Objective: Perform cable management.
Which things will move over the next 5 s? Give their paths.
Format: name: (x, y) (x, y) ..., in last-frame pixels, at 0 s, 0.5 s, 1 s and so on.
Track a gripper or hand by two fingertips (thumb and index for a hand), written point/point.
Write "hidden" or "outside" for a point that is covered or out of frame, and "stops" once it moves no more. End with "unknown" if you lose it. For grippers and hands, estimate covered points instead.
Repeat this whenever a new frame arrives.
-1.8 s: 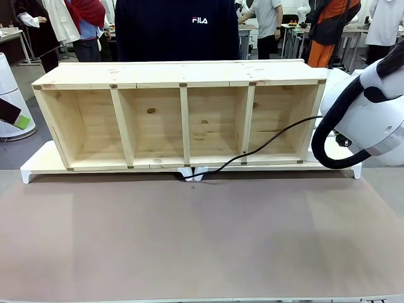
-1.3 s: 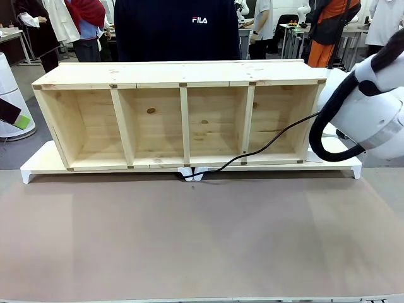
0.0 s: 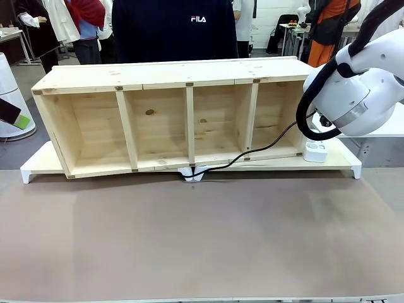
black power cable: (251, 151) (252, 151) (252, 151) (252, 153) (252, 155) (252, 156) (252, 157) (252, 159) (252, 160) (252, 161) (253, 164)

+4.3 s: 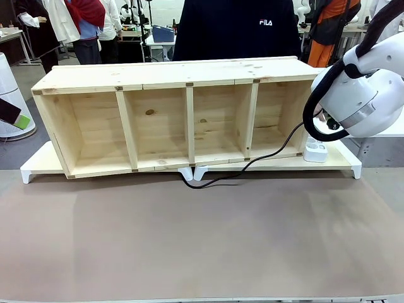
black power cable: (252, 161) (252, 162) (255, 168) (257, 175) (259, 182) (259, 179) (258, 177) (256, 165) (256, 155) (257, 160) (251, 173)
human hand: (322, 111)/(324, 118) (326, 114)/(331, 124) (326, 115)/(331, 126) (326, 116)/(331, 127) (325, 116)/(328, 126) outside outside outside outside outside outside
robot's right gripper: (334, 118)/(329, 118) (334, 118)/(329, 118) (336, 118)/(327, 118) (347, 120)/(323, 118) stops

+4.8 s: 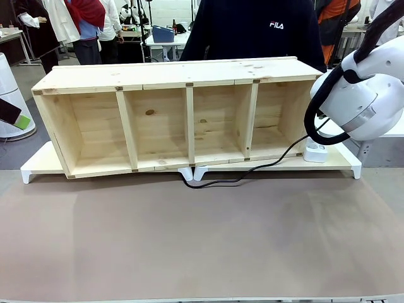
black power cable: (258, 167) (239, 183) (224, 196) (222, 196) (221, 196) (220, 197) stops

